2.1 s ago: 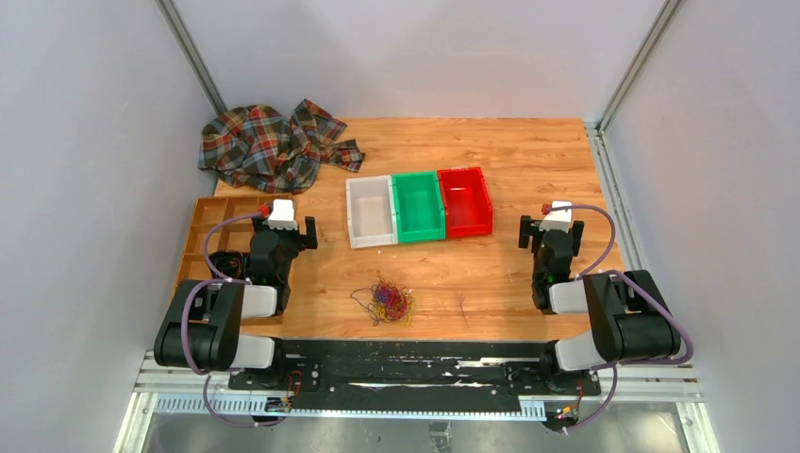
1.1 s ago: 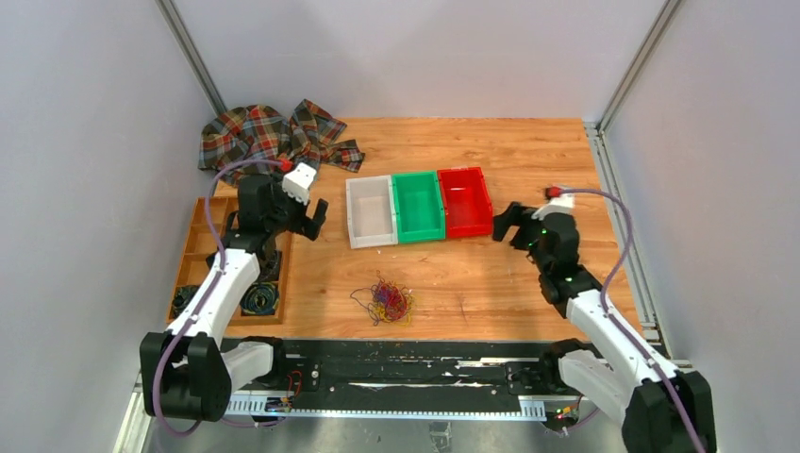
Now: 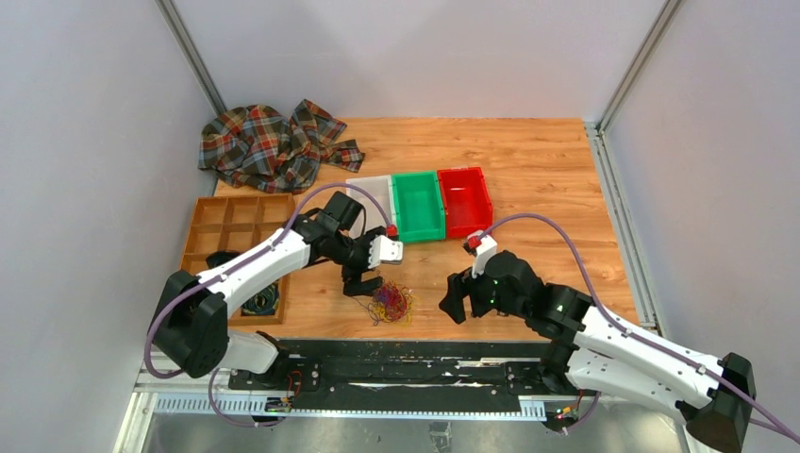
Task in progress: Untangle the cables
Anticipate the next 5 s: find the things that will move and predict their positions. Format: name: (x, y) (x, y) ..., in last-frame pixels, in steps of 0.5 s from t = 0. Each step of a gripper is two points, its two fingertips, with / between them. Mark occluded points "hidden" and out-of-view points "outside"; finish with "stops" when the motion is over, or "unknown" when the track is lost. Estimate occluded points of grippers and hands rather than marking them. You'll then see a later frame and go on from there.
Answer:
red cable: (390, 299) (391, 299) (392, 298) (381, 285) (376, 275) (383, 275) (383, 268) (379, 262) (375, 257) (373, 258) (362, 238)
yellow cable: (392, 307) (393, 307) (394, 307) (383, 296) (381, 288) (393, 293) (395, 300) stops
purple cable: (379, 302) (379, 302) (380, 302) (372, 291) (370, 287) (382, 294) (396, 299) (404, 307) stops
purple cable: (389, 300) (390, 300) (391, 300) (382, 289) (379, 282) (388, 287) (398, 297) (405, 308) stops
purple cable: (391, 303) (392, 303) (392, 303) (383, 292) (380, 285) (390, 290) (401, 300) (409, 312) stops
robot's left gripper: (378, 261)/(375, 295) (382, 283)/(380, 287) (378, 268)/(378, 268) (377, 252)/(377, 252) (379, 249)/(379, 249) (382, 238)/(382, 238) (379, 224)/(379, 224) (357, 170)/(357, 170) (353, 155)/(353, 155) (350, 152)/(350, 152) (318, 120)/(318, 120)
robot's right gripper: (441, 304)/(464, 290) (441, 304)/(460, 292) (429, 295)/(453, 279) (393, 284)/(419, 263) (374, 252)/(402, 234) (368, 249)/(396, 234) (387, 267)/(412, 255) (414, 279)/(440, 270) (388, 252)/(416, 234) (350, 255)/(373, 233) (369, 271)/(385, 258)

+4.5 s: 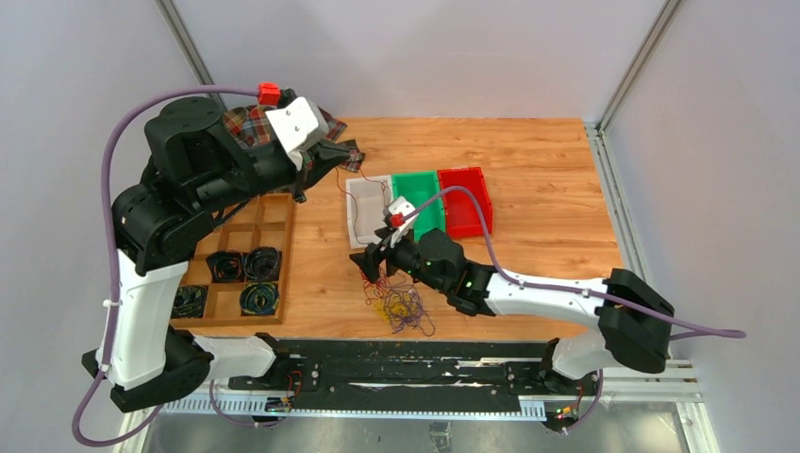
red cable: (374, 259) (362, 239) (353, 224) (356, 230) (350, 251) (352, 258) (365, 260) (372, 266) (364, 272) (360, 275) (358, 285)
purple cable: (404, 307) (402, 305) (402, 303) (406, 298) (403, 296) (404, 291) (401, 271) (397, 267) (396, 273) (394, 272) (389, 264)
robot's left gripper: (350, 153)/(350, 153) (319, 121)/(319, 121) (235, 48)/(235, 48) (280, 90)/(280, 90) (302, 124)/(302, 124) (291, 142)/(291, 142) (318, 223)/(319, 224) (341, 229)/(357, 263) (373, 214)/(381, 240) (378, 233)/(378, 234) (367, 216)/(367, 216)
robot's right gripper: (350, 255)/(373, 232) (369, 271)/(385, 257) (402, 288)/(417, 279) (409, 270)/(431, 258) (391, 275)/(415, 258) (391, 262)/(393, 260) (401, 218)/(402, 217) (393, 217)/(393, 217) (383, 230)/(384, 229) (379, 235)/(381, 232) (401, 233)/(420, 213)

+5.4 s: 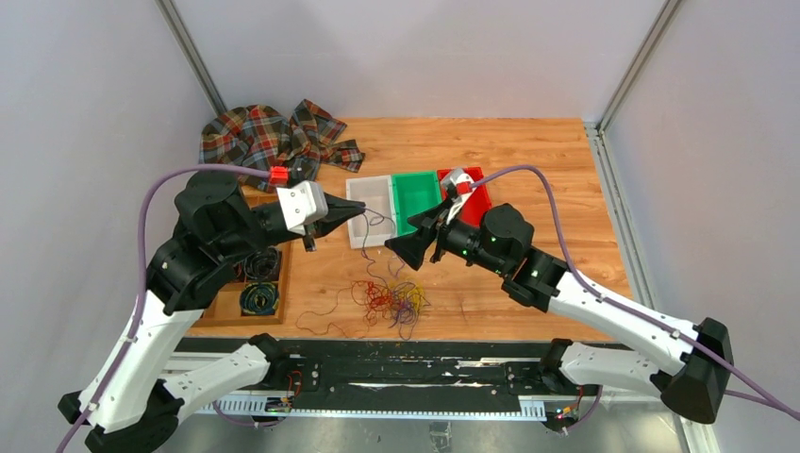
red cable: (360, 304) (361, 308) (359, 302) (359, 299) (363, 299) (368, 298) (374, 297) stops
yellow cable: (405, 298) (406, 298) (401, 292) (392, 283) (391, 279) (397, 278) (402, 278) stops
purple cable: (385, 257) (380, 233) (373, 189) (350, 155) (345, 150) (359, 159) (372, 169) (377, 180) (373, 191) (371, 200) (372, 205)
purple cable: (405, 310) (403, 309) (398, 299) (397, 293) (400, 292) (404, 292) stops
robot's left gripper: (367, 207)/(367, 207) (363, 172)/(363, 172) (351, 118)/(351, 118) (299, 61)/(300, 62) (230, 4)/(231, 4) (335, 61)/(335, 61) (372, 93)/(372, 93) (365, 76)/(365, 76) (359, 84)/(359, 84) (362, 138)/(362, 138) (368, 162)/(368, 163)
robot's right gripper: (386, 241)/(406, 220) (371, 261)/(388, 237) (370, 268)/(384, 255) (381, 280)/(393, 271) (406, 294)/(420, 286) (418, 278)/(443, 264) (446, 278)/(472, 267) (452, 280)/(478, 269) stops

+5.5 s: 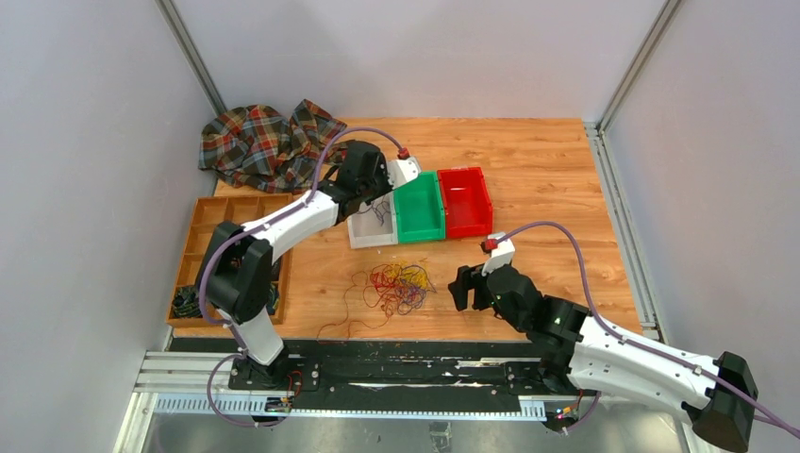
robot's left gripper: (378, 181)/(378, 181) (377, 190)/(377, 190) (366, 189)/(374, 205) (364, 171)/(379, 194) (364, 196)/(370, 207) (365, 186)/(379, 208) (356, 193)/(373, 224) (358, 219)/(371, 245) (359, 219)/(371, 243) (374, 213)/(380, 249) (392, 218)/(389, 255)
robot's right gripper: (451, 284)/(478, 275) (454, 280)/(482, 273) (457, 279)/(485, 272) (458, 281)/(486, 273) (455, 283)/(484, 275) (446, 288)/(474, 279) (423, 293)/(444, 285) (429, 287)/(434, 285) (433, 285)/(434, 285) (423, 255)/(424, 255) (407, 257)/(407, 256)

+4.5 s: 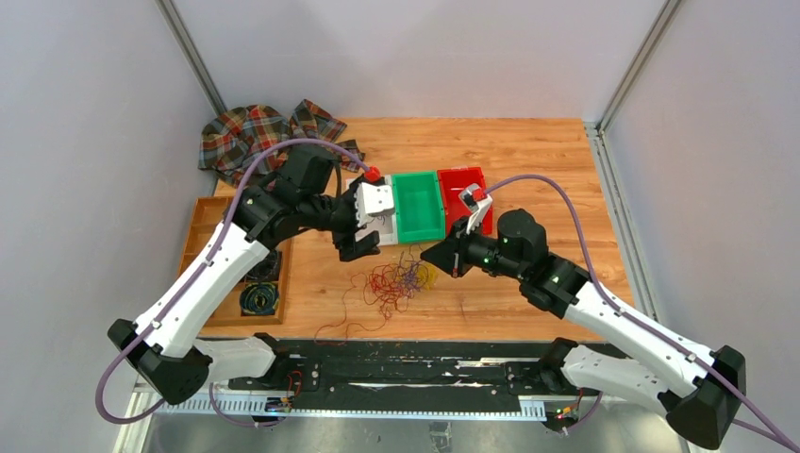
yellow cable: (414, 275) (415, 279) (413, 286) (403, 279) (391, 267) (391, 265) (396, 267) (400, 273) stops
purple cable: (409, 277) (401, 279) (396, 281) (392, 267) (387, 249) (391, 245) (397, 246) (402, 238) (401, 226) (399, 221) (399, 219)
purple cable: (409, 280) (401, 283) (396, 285) (393, 272) (391, 254) (394, 252) (400, 255) (401, 256) (397, 252) (394, 248) (397, 256)
robot's left gripper: (376, 215)/(381, 251) (394, 219)/(390, 256) (405, 246)/(400, 268) (398, 249)/(398, 249) (394, 217)/(394, 217) (400, 215)/(400, 215) (404, 222)/(404, 222) (405, 207)/(405, 207) (400, 179)/(400, 179) stops
robot's right gripper: (422, 254)/(422, 254) (406, 257)/(406, 256) (401, 252)/(402, 251) (406, 252)/(408, 248) (404, 250)/(426, 232) (393, 231)/(417, 217) (396, 217)/(424, 206) (406, 240)/(434, 233) (426, 256)/(454, 251) (406, 235)/(433, 216) (371, 236)/(388, 217)

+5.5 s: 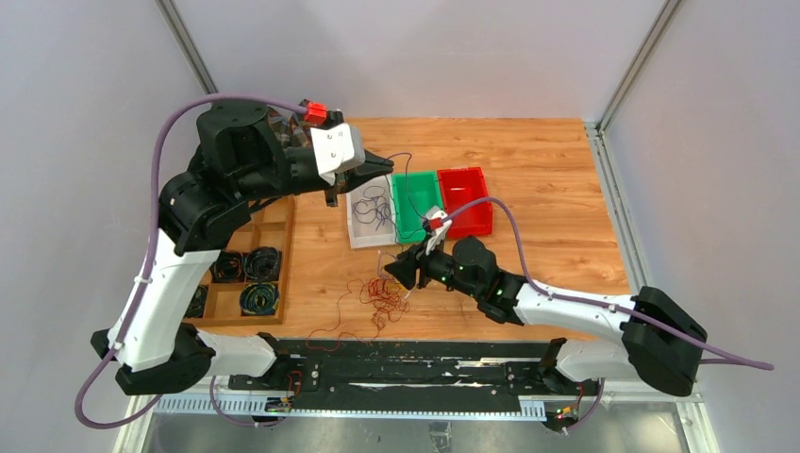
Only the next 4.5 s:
purple cable: (399, 216) (392, 195) (378, 140) (363, 109) (373, 152) (385, 171) (385, 178) (363, 164) stops
purple cable: (399, 264) (413, 271) (431, 292) (441, 310) stops
robot's left gripper: (394, 167)/(394, 167) (371, 116)/(371, 116) (354, 69)/(355, 69) (330, 25)/(330, 25) (361, 68)/(361, 68) (379, 107)/(379, 107) (367, 120)/(367, 120) (342, 85)/(342, 85) (350, 103)/(350, 103) (350, 96)/(350, 96)
robot's right gripper: (386, 265)/(396, 255) (404, 283)/(416, 275) (417, 285)/(428, 280) (430, 283)/(450, 274) (411, 240)/(437, 225) (393, 226)/(419, 214) (425, 222)/(454, 215) (445, 238)/(474, 233) (449, 241)/(478, 237) (452, 242)/(482, 239)

